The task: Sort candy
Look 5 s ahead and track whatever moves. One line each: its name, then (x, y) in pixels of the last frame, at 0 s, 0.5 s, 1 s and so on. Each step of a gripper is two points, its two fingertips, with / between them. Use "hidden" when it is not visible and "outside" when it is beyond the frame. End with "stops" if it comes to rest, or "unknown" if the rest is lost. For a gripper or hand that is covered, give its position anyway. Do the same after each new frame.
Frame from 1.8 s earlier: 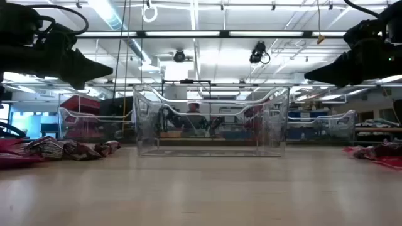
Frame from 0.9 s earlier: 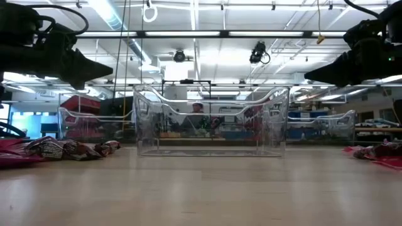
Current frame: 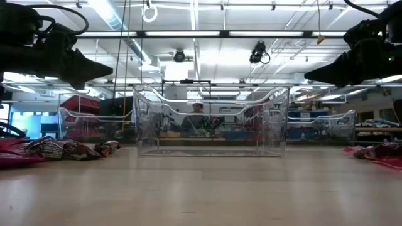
small brown wrapped candy: (366, 153) (366, 153) (366, 153) (366, 153) (366, 153) (366, 153) (366, 153) (356, 146) (291, 98) (290, 127) (291, 136)
robot's right gripper: (306, 77)/(306, 77) (306, 77)/(306, 77) (305, 77)/(305, 77) (304, 47)/(304, 47) (315, 78)/(315, 82) (345, 109)/(348, 116) (373, 154)/(375, 155) (362, 147)/(362, 148) (291, 97)/(293, 97) (292, 120)/(295, 119) (302, 131)/(307, 130)

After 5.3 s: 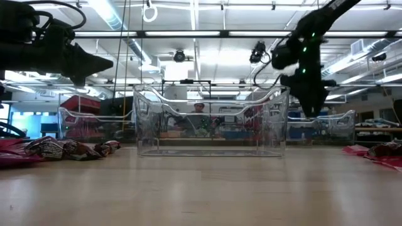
dark wrapped candy: (386, 150) (386, 150) (386, 150) (386, 150) (336, 112) (288, 104) (280, 124) (280, 138) stops
robot's left gripper: (112, 65)/(112, 65) (112, 61)/(112, 61) (112, 56)/(112, 56) (112, 64)/(112, 64) (112, 67)/(112, 66) (112, 66)/(112, 66) (112, 65)/(112, 65) (112, 65)/(112, 65) (112, 65)/(112, 65) (112, 69)/(111, 68) (111, 70)/(111, 69)
robot's right gripper: (308, 116)/(316, 113) (315, 86)/(317, 91) (371, 114)/(364, 122) (401, 156)/(386, 155) (347, 115)/(345, 116) (277, 94)/(279, 94) (286, 130)/(289, 130) (283, 122)/(291, 121) (318, 83)/(318, 83) outside outside

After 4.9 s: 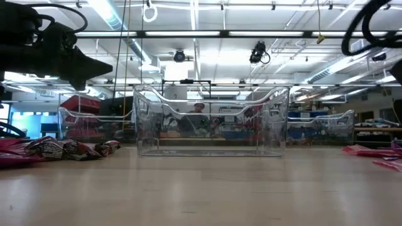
brown wrapped candy: hidden hidden hidden (286, 90) (296, 125) (301, 143) stops
robot's right gripper: outside outside outside (288, 91)/(288, 91) (297, 126)/(299, 126) (302, 105)/(308, 105) (302, 71)/(304, 74) (313, 68)/(315, 75) (379, 103)/(376, 108) outside outside

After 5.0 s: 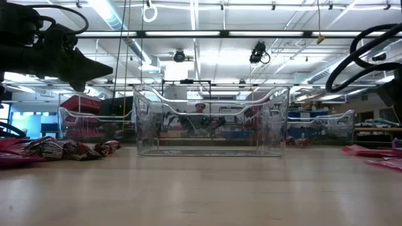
small dark wrapped candy: hidden hidden (287, 90) (285, 118) (287, 134) (288, 141) stops
red-brown wrapped candy: (111, 146) (111, 146) (111, 146) (111, 146) (111, 146) (111, 146) (114, 147) (113, 143) (140, 93) (189, 59) (212, 47)
clear plastic bin: (211, 122) (211, 122) (211, 122) (211, 122) (211, 122) (211, 122) (211, 122) (211, 122) (217, 122) (220, 122) (221, 122)
robot's left gripper: (112, 72)/(111, 71) (112, 71)/(112, 71) (112, 74)/(112, 73) (106, 86)/(106, 85) (107, 118)/(103, 111) (110, 143)/(109, 134) (117, 154)/(117, 147) (117, 148)/(117, 146) (141, 93)/(140, 91) (192, 50)/(192, 48) (227, 66)/(228, 65)
robot's right gripper: outside outside (286, 90)/(288, 90) (287, 119)/(290, 118) (285, 103)/(293, 101) (284, 95)/(293, 93) (284, 94)/(292, 93) (284, 94)/(292, 93) (279, 80)/(287, 80) (253, 58)/(258, 60) (280, 99)/(284, 99)

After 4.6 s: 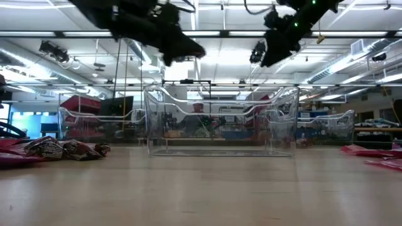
red-brown wrapped candy: (199, 54) (215, 45) (231, 36) (242, 30) (244, 26) (244, 26) (245, 28) (259, 46) (277, 101) (281, 119) (283, 129)
robot's left gripper: (204, 53)/(204, 51) (231, 67)/(231, 65) (242, 49)/(242, 47) (241, 32)/(241, 29) (245, 27)/(245, 24) (248, 25)/(248, 21) (245, 25)/(243, 16) (228, 30)/(226, 23) (225, 48)/(226, 44) (205, 51)/(205, 48) (165, 61)/(164, 57)
robot's right gripper: (262, 67)/(268, 67) (280, 104)/(283, 104) (254, 78)/(257, 79) (242, 43)/(250, 39) (240, 30)/(248, 24) (239, 31)/(245, 27) (241, 30)/(244, 27) (262, 58)/(266, 56) (283, 108)/(287, 108) (282, 110)/(286, 110) (285, 116)/(295, 116)

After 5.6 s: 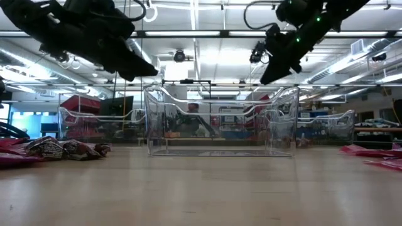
brown wrapped candy bar: (97, 150) (97, 150) (97, 150) (97, 150) (98, 149) (104, 136) (131, 97) (174, 63) (212, 49) (215, 42) (218, 36)
robot's left gripper: (157, 73)/(153, 70) (143, 82)/(140, 77) (118, 107)/(110, 97) (109, 142)/(93, 137) (109, 156)/(92, 156) (99, 138)/(95, 138) (127, 80)/(126, 80) (187, 48)/(186, 48) (210, 49)/(210, 48) (216, 37)/(215, 37) (217, 34)/(216, 33)
robot's right gripper: (261, 82)/(263, 83) (244, 56)/(244, 57) (243, 55)/(244, 56) (243, 56)/(243, 58) (242, 56)/(243, 57) (242, 55)/(243, 56) (241, 40)/(241, 41) (246, 49)/(247, 50) (228, 44)/(229, 47) (223, 31)/(224, 36) (223, 32)/(224, 32)

